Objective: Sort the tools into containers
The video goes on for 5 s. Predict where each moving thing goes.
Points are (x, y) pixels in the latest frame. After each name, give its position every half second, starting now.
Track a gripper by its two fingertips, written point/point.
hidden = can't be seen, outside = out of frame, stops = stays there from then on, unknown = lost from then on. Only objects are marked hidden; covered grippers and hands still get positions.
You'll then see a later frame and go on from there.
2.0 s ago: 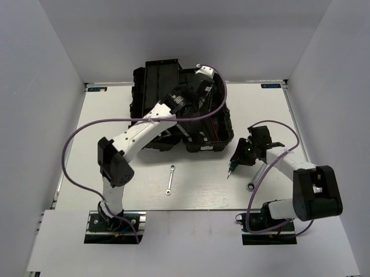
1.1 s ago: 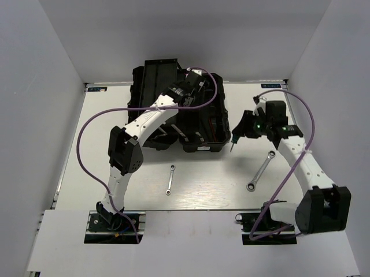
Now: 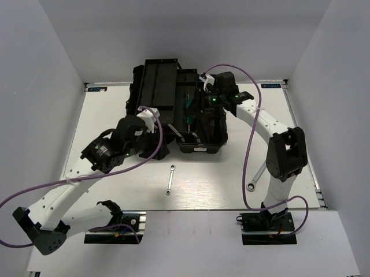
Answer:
small silver wrench: (171, 180) (171, 180) (171, 180) (171, 180) (173, 179) (176, 178) hidden (162, 84) (163, 88) stops
robot's left gripper: (156, 148)/(169, 151) (161, 163)/(175, 167) (166, 173)/(179, 177) (167, 179)/(177, 181) (172, 180)/(175, 181) (176, 178)/(177, 178) (196, 116)/(197, 117) (167, 82)/(168, 82) (159, 85)/(174, 84) (167, 104)/(182, 107) (167, 134)/(181, 139)
robot's right gripper: (186, 112)/(190, 112) (188, 113)/(194, 112) (193, 104)/(198, 103) (236, 144)/(240, 143) (244, 159)/(246, 159) (243, 166)/(255, 165) (249, 168)/(259, 168) (250, 170)/(260, 170) (250, 171)/(263, 172) (256, 173)/(268, 176) (257, 167)/(268, 171)

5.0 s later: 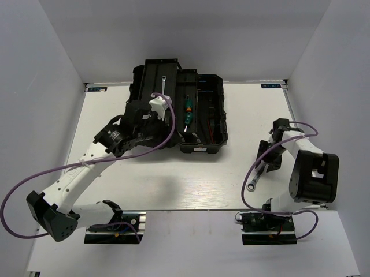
large silver wrench: (261, 171) (260, 171) (257, 161) (247, 127) (220, 85) (181, 70) (166, 75) (163, 85) stops
robot's left gripper: (167, 134)/(181, 140) (170, 138)/(185, 143) (173, 141)/(188, 146) (172, 140)/(188, 145) (154, 130)/(171, 131) (142, 129)/(161, 126) (144, 130)/(163, 127) (140, 136)/(159, 131) (139, 129)/(140, 128) (113, 106)/(124, 98) (116, 106)/(127, 99)
robot's right gripper: (257, 167)/(267, 171) (260, 167)/(264, 168) (258, 163)/(260, 164) (253, 132)/(256, 133) (220, 81)/(222, 82) (174, 66)/(175, 67) (166, 72)/(167, 73) (165, 77)/(171, 79) (193, 79)/(193, 79) (222, 132)/(222, 132) (229, 146)/(233, 144)

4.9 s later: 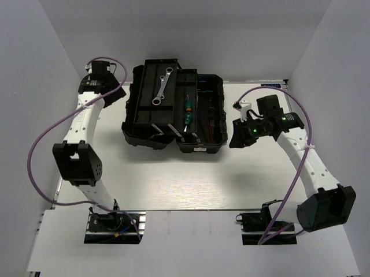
black toolbox: (175, 108) (175, 108) (175, 108) (175, 108) (176, 107) (180, 105) (185, 102) (191, 103) (193, 105) (194, 105) (195, 108)
green stubby screwdriver: (188, 121) (188, 121) (188, 121) (188, 121) (189, 121) (194, 120) (200, 120) hidden hidden hidden hidden
green screwdriver with orange cap: (188, 104) (188, 104) (188, 104) (188, 104) (190, 104) (196, 103) (204, 103) hidden hidden hidden hidden
small silver wrench: (162, 88) (162, 88) (162, 88) (162, 88) (165, 87) (175, 86) (188, 84) hidden hidden hidden hidden
large silver wrench: (162, 87) (162, 87) (162, 87) (163, 87) (165, 86) (176, 85) (189, 84) hidden hidden hidden hidden
robot's left gripper: (111, 103)/(122, 97) (123, 109)/(135, 104) (129, 118)/(136, 115) (129, 117)/(136, 115) (130, 115)/(137, 112) (137, 100)/(144, 99) (148, 90)/(156, 90) (204, 88)/(211, 89) (242, 124)/(242, 124) (231, 98)/(239, 99) (199, 93)/(210, 94)
robot's right gripper: (230, 145)/(233, 144) (230, 145)/(235, 143) (230, 139)/(236, 138) (226, 127)/(235, 127) (217, 127)/(222, 127) (218, 127)/(225, 128) (220, 128)/(227, 129) (217, 130)/(225, 130) (212, 132)/(218, 133) (211, 129)/(224, 130) (229, 119)/(229, 119)

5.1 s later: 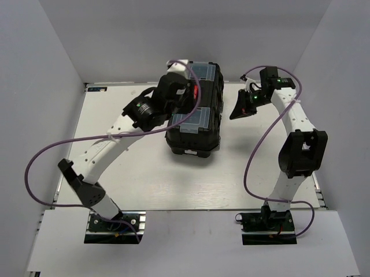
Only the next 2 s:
black toolbox: (195, 109) (195, 109) (195, 109) (199, 110) (203, 111)
robot's left gripper: (185, 101)/(195, 101) (155, 117)/(165, 115) (161, 120)/(171, 118) (167, 125)/(177, 122) (170, 140)/(180, 139)
robot's right gripper: (230, 118)/(230, 118) (215, 105)/(215, 105) (205, 114)/(205, 114) (213, 116)/(213, 116) (217, 117)/(217, 117)

